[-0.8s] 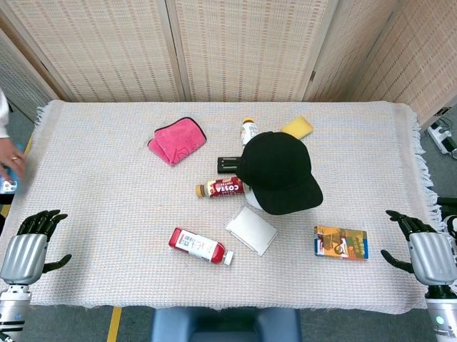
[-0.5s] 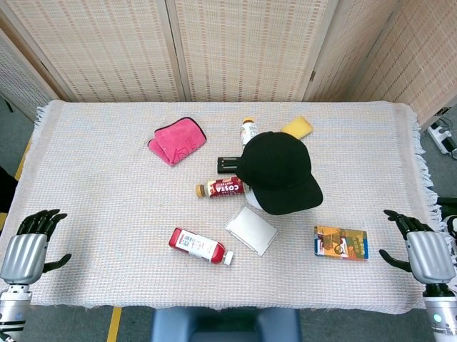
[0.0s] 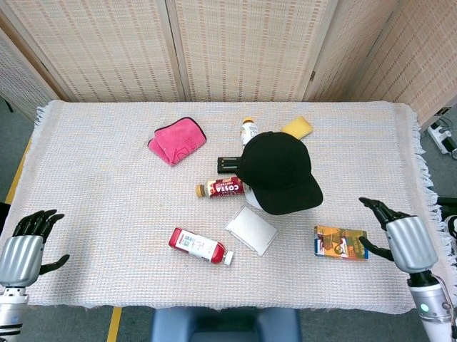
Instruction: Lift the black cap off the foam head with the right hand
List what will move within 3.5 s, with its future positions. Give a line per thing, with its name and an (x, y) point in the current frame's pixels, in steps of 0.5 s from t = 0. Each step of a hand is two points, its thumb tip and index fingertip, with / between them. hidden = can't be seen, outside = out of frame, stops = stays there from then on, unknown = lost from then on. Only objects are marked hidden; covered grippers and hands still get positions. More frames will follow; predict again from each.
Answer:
black baseball cap: (279, 173) (279, 173) (277, 169) (274, 163) (277, 154) (295, 129) (326, 144) (346, 160)
right robot hand: (360, 237)/(359, 199) (316, 221)/(310, 189) (302, 211)/(301, 187) (292, 200)/(293, 182) (296, 182)/(298, 169) (311, 154)/(315, 140) (341, 167)/(343, 149) (361, 181)/(361, 160)

